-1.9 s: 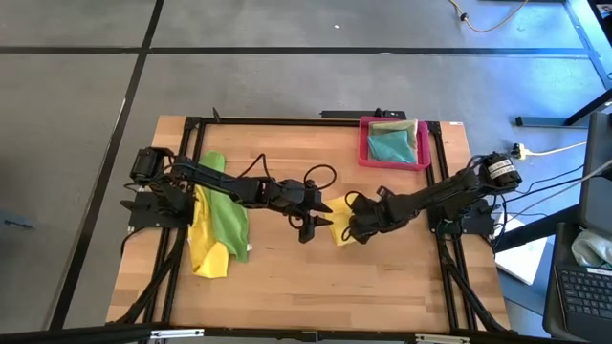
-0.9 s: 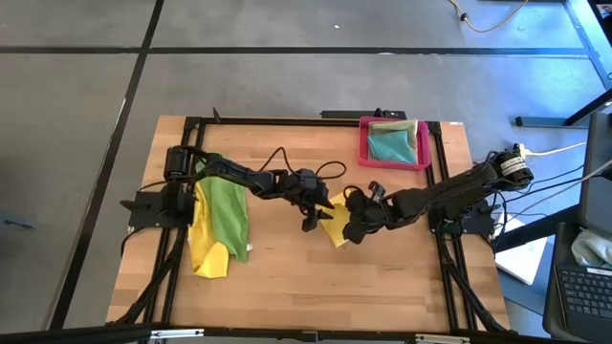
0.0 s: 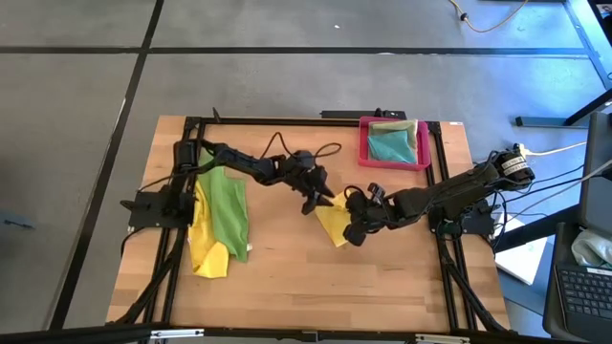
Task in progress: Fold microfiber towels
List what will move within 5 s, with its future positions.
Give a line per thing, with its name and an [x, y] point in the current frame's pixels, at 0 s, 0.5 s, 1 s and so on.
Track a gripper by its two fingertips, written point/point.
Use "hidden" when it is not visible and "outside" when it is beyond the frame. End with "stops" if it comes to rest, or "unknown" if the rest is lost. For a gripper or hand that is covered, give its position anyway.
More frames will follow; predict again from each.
folded yellow towel: [342, 218] [342, 218] [342, 218] [342, 218] [342, 218] [342, 218] [341, 216] [338, 211] [336, 203] stops
robot's left gripper: [335, 199]/[333, 207] [333, 206]/[331, 213] [333, 209]/[331, 217] [332, 218]/[330, 225] [334, 219]/[333, 228] [333, 218]/[333, 220] [329, 212]/[329, 212] [322, 202]/[322, 202] [322, 192]/[322, 192] stops
robot's right gripper: [348, 212]/[348, 211] [347, 212]/[347, 211] [344, 212]/[345, 211] [345, 211]/[345, 211] [345, 210]/[345, 209] [346, 210]/[346, 209] [350, 205]/[351, 203] [350, 191]/[353, 188] [361, 218]/[363, 215] [344, 210]/[346, 208] [354, 217]/[355, 215]

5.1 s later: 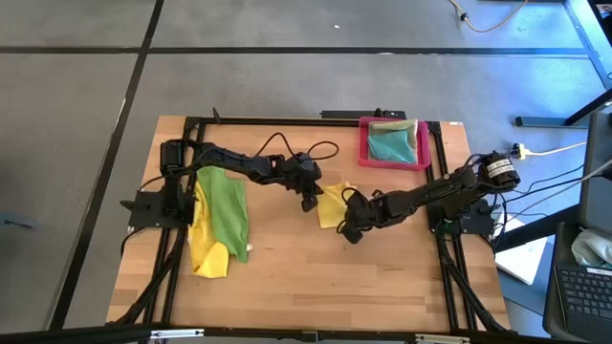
folded yellow towel: [338, 204] [337, 205] [343, 207] [344, 207] [344, 207] [348, 211] stops
robot's left gripper: [323, 193]/[323, 193] [321, 194]/[322, 196] [335, 195]/[335, 197] [332, 195]/[333, 198] [333, 200]/[333, 201] [344, 206]/[344, 206] [345, 196]/[345, 196] [343, 194]/[343, 194] [344, 210]/[344, 210] [339, 203]/[339, 203] [337, 199]/[337, 199]
robot's right gripper: [353, 216]/[355, 214] [343, 220]/[348, 215] [348, 208]/[354, 203] [363, 190]/[370, 186] [363, 195]/[366, 190] [358, 194]/[361, 183] [359, 192]/[359, 181] [364, 194]/[364, 193] [370, 207]/[370, 207] [369, 199]/[369, 198] [364, 196]/[364, 196]

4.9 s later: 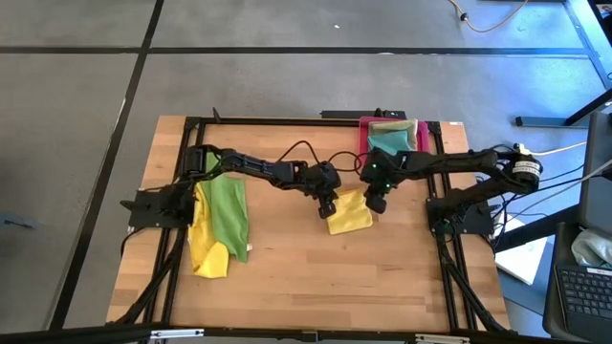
folded yellow towel: [348, 211] [347, 211] [346, 211] [346, 212] [343, 211] [338, 212] [341, 199] [349, 177] [358, 154] [367, 148] [376, 146]
robot's left gripper: [338, 198]/[338, 198] [336, 196]/[337, 201] [331, 183]/[334, 190] [322, 172]/[324, 179] [308, 174]/[311, 182] [308, 181]/[312, 189] [308, 186]/[312, 193] [303, 182]/[306, 190] [302, 178]/[305, 186] stops
robot's right gripper: [364, 196]/[365, 196] [371, 198]/[373, 194] [368, 203]/[374, 199] [356, 208]/[368, 205] [354, 206]/[362, 202] [351, 203]/[357, 200] [351, 201]/[351, 201] [344, 195]/[344, 195] [353, 155]/[353, 155] [379, 122]/[379, 122] [399, 133]/[399, 133]

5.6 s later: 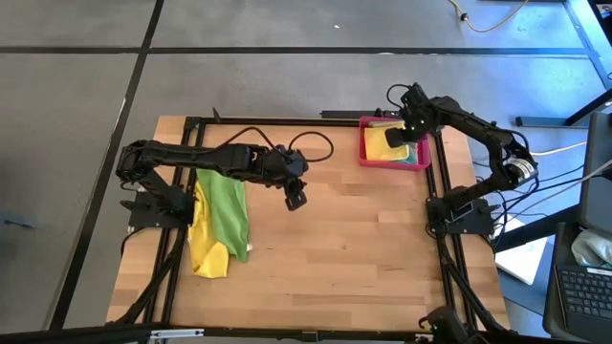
robot's left gripper: [302, 176]/[306, 184] [303, 175]/[306, 183] [303, 174]/[306, 182] [290, 174]/[294, 181] [251, 164]/[258, 169] [238, 175]/[246, 177] [230, 185]/[238, 186] [233, 180]/[241, 181] [231, 186]/[240, 186] [239, 185]/[247, 185] [243, 186]/[251, 186]
robot's right gripper: [399, 142]/[406, 141] [398, 132]/[408, 130] [397, 157]/[399, 156] [395, 142]/[397, 141] [381, 125]/[384, 124] [371, 137]/[374, 134] [369, 140]/[371, 137] stops

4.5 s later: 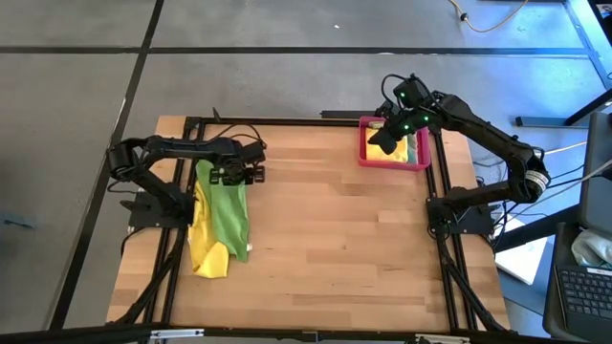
green towel: [224, 204] [224, 204] [227, 200] [245, 183] [264, 166] [276, 157] [280, 159] [284, 161] stops
robot's left gripper: [239, 185]/[247, 185] [243, 186]/[251, 186] [246, 187]/[249, 187] [267, 163]/[267, 163] [276, 126]/[276, 126] [284, 127]/[284, 127] [283, 130]/[283, 130] stops
robot's right gripper: [368, 142]/[370, 140] [368, 143]/[370, 140] [368, 143]/[370, 140] [368, 141]/[369, 139] [344, 154]/[344, 147] [311, 157]/[310, 141] [321, 166]/[321, 152] [320, 159]/[320, 158] [321, 158]/[321, 153] [318, 162]/[320, 151] [327, 151]/[327, 151]

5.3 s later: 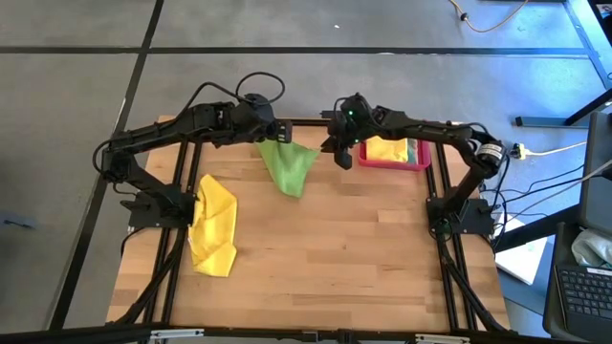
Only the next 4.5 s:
green towel: [287, 162] [287, 163] [288, 161] [286, 143] [291, 147] [305, 137] [305, 146] [306, 154] [307, 168] [311, 199]
robot's left gripper: [280, 125]/[280, 125] [281, 127]/[281, 127] [278, 125]/[278, 125] [258, 111]/[258, 111] [272, 140]/[272, 140] [250, 109]/[250, 109] [235, 94]/[235, 94] [246, 107]/[246, 107] [263, 182]/[263, 182] [263, 201]/[263, 201]
robot's right gripper: [321, 150]/[321, 147] [313, 158]/[314, 146] [316, 150]/[316, 149] [318, 103]/[318, 102] [337, 145]/[337, 145] [328, 86]/[328, 86] [330, 80]/[330, 79] [334, 98]/[334, 97] [352, 193]/[352, 192] [354, 219]/[354, 219]

